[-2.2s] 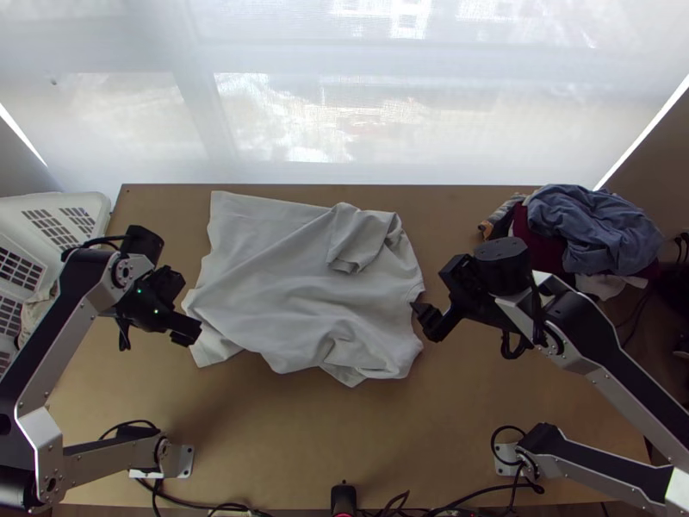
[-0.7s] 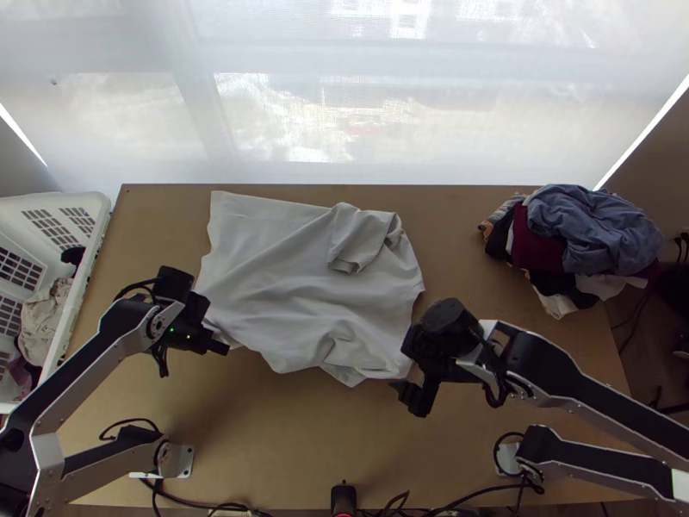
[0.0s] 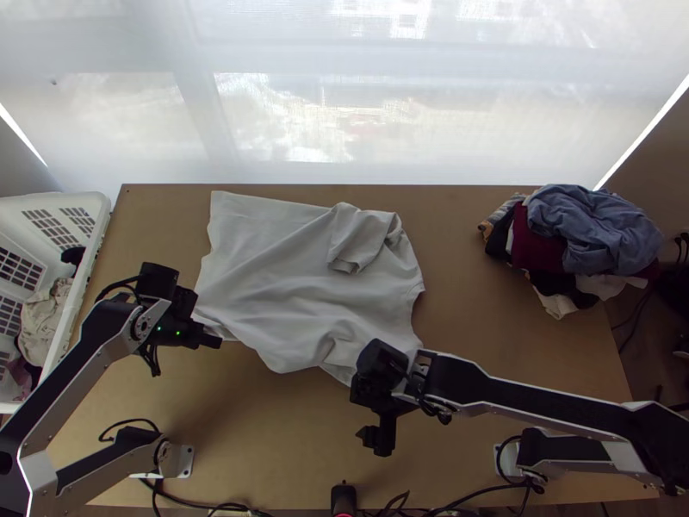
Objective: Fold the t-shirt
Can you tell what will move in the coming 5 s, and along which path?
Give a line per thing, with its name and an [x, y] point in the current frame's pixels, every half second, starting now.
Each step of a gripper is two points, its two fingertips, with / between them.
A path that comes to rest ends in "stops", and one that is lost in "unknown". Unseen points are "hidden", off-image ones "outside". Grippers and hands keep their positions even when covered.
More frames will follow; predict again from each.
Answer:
light gray t-shirt: [306, 285] [306, 285] [306, 285] [306, 285] [306, 285] [306, 284] [306, 282] [309, 282] [315, 288] [322, 303] [314, 328]
robot's left gripper: [201, 336]/[201, 336] [200, 335]/[200, 335] [200, 333]/[200, 333] [199, 335]/[199, 335] [199, 336]/[199, 336] [198, 333]/[198, 333] [190, 334]/[190, 334] [174, 337]/[174, 337] [154, 344]/[154, 344] [136, 364]/[136, 364] [138, 378]/[145, 381]
robot's right gripper: [354, 439]/[359, 396] [341, 398]/[350, 361] [339, 393]/[348, 357] [345, 406]/[352, 367] [342, 401]/[347, 371] [345, 378]/[346, 376] [377, 349]/[377, 349] [420, 336]/[420, 335] [464, 326]/[464, 325] [499, 327]/[500, 327] [481, 408]/[484, 393]

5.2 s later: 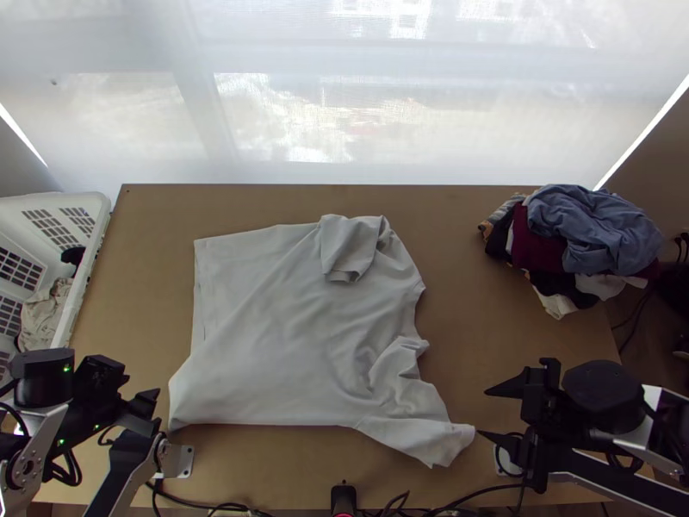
light gray t-shirt: [310, 338] [310, 339] [310, 339] [310, 339] [310, 339] [310, 339] [310, 339] [309, 338] [309, 336] [310, 328] [311, 320]
robot's left gripper: [129, 380]/[162, 394] [125, 318]/[167, 326] [167, 274]/[200, 273] [189, 268]/[216, 267] [208, 264]/[219, 264] [213, 262]/[213, 262] [209, 253]/[209, 253] [201, 247]/[201, 247] [201, 243]/[201, 243] [197, 232]/[197, 232] [189, 213]/[189, 213]
robot's right gripper: [475, 436]/[483, 394] [438, 373]/[461, 327] [404, 278]/[437, 242] [386, 272]/[417, 236] [383, 278]/[412, 242] [380, 280]/[409, 244] [352, 287]/[374, 252] [340, 289]/[356, 260] [353, 264]/[353, 262] [385, 208]/[385, 207] [427, 154]/[427, 154]

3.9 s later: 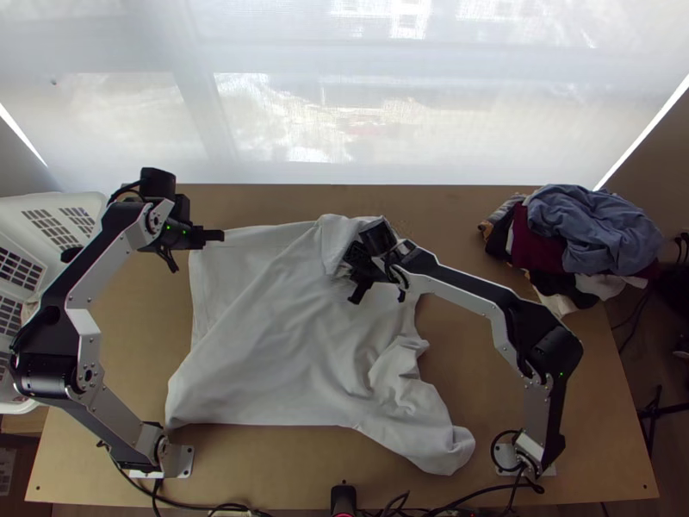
light gray t-shirt: [309, 337] [310, 329] [310, 321] [311, 313] [307, 300] [304, 297] [304, 303] [307, 318] [309, 325] stops
robot's left gripper: [202, 243]/[202, 243] [198, 235]/[198, 235] [190, 215]/[190, 215] [180, 207]/[180, 207] [175, 193]/[175, 193] [185, 188]/[185, 188] [183, 201]/[183, 201] [179, 241]/[179, 241] [181, 272]/[181, 272] [186, 299]/[186, 299] [173, 318]/[195, 321]
robot's right gripper: [349, 269]/[351, 265] [376, 220]/[377, 220] [420, 163]/[421, 163] [424, 142]/[424, 142] [412, 125]/[412, 124] [401, 137]/[401, 137] [411, 160]/[411, 160] [427, 209]/[427, 209] [428, 253]/[429, 252] [430, 283]/[430, 283] [424, 311]/[451, 287]

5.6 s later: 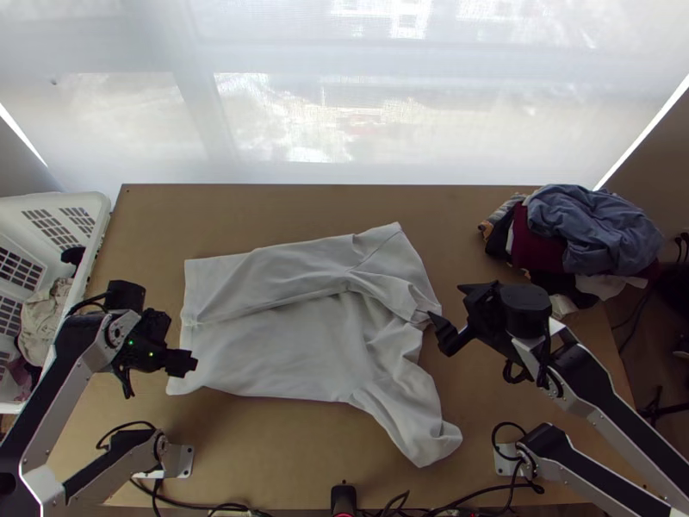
light gray t-shirt: [312, 329] [312, 329] [312, 329] [313, 327] [314, 325] [313, 322] [312, 319] [310, 314] [308, 307] [309, 294] [312, 286]
robot's left gripper: [167, 367]/[191, 371] [169, 376]/[190, 380] [181, 375]/[181, 375] [179, 353]/[179, 353] [179, 349]/[179, 349] [180, 344]/[180, 344] [176, 343]/[176, 343] [171, 351]/[171, 351] [167, 355]/[167, 355] [161, 320]/[161, 320] [169, 290]/[169, 290]
robot's right gripper: [424, 313]/[456, 285] [425, 312]/[459, 282] [422, 350]/[451, 313] [441, 444]/[450, 397] [436, 460]/[438, 420] [425, 430]/[426, 429] [416, 379]/[416, 379] [413, 336]/[413, 336] [410, 303]/[410, 303] [409, 269]/[409, 269] [410, 233]/[410, 233]

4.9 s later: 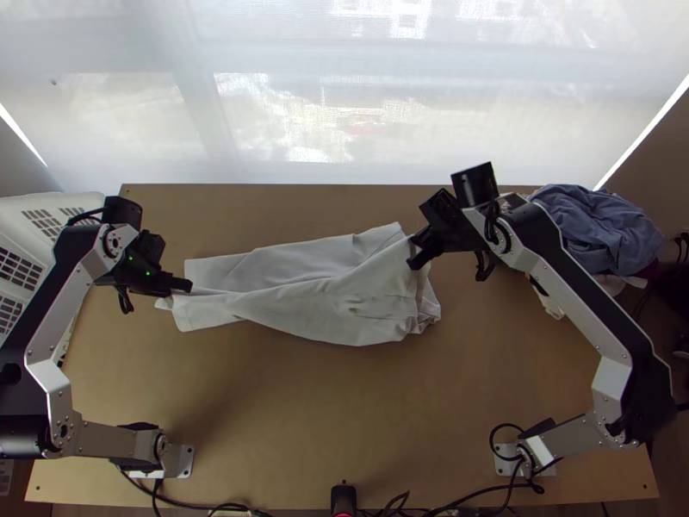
light gray t-shirt: [311, 288] [313, 280] [315, 272] stops
robot's left gripper: [168, 295]/[168, 295] [174, 269]/[174, 269] [176, 255]/[176, 255] [185, 248]/[189, 248] [170, 258]/[203, 263] [168, 276]/[201, 282] [175, 281]/[205, 285] [195, 287]/[195, 287] [187, 269]/[187, 269] [195, 258]/[195, 258] [174, 282]/[194, 280]
robot's right gripper: [410, 239]/[410, 239] [411, 211]/[411, 211] [411, 190]/[411, 190] [411, 198]/[414, 197] [385, 210]/[413, 195] [349, 267]/[374, 243] [352, 299]/[373, 273] [352, 307]/[373, 282] [353, 310]/[373, 286] stops

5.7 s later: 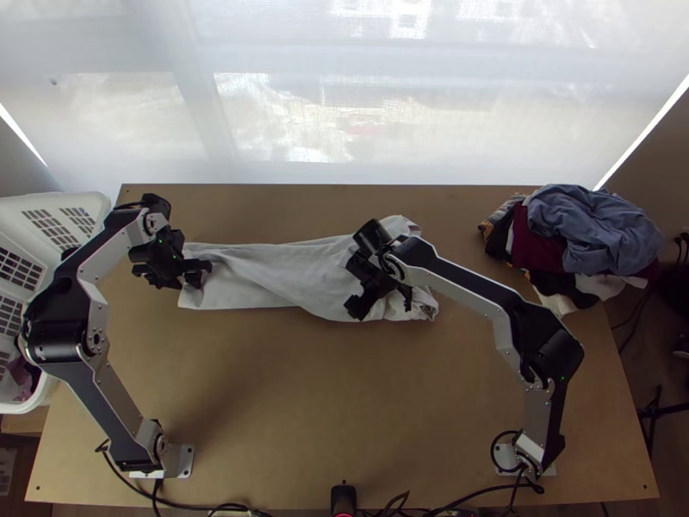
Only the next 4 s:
light gray t-shirt: [313, 275] [318, 272] [323, 270] [335, 265] [350, 263] [363, 266] [367, 270] stops
robot's left gripper: [184, 293]/[203, 292] [199, 293]/[201, 292] [207, 248]/[209, 247] [242, 219]/[244, 220] [298, 220]/[300, 221] [357, 236]/[359, 237] [387, 257]/[389, 259] [396, 277]/[411, 291] [326, 252]/[351, 268]
robot's right gripper: [347, 311]/[367, 286] [346, 312]/[366, 287] [344, 316]/[364, 291] [351, 296]/[373, 271] [401, 259]/[431, 238] [432, 259]/[466, 240] [441, 264]/[476, 247] [442, 268]/[477, 250] [419, 283]/[449, 262]

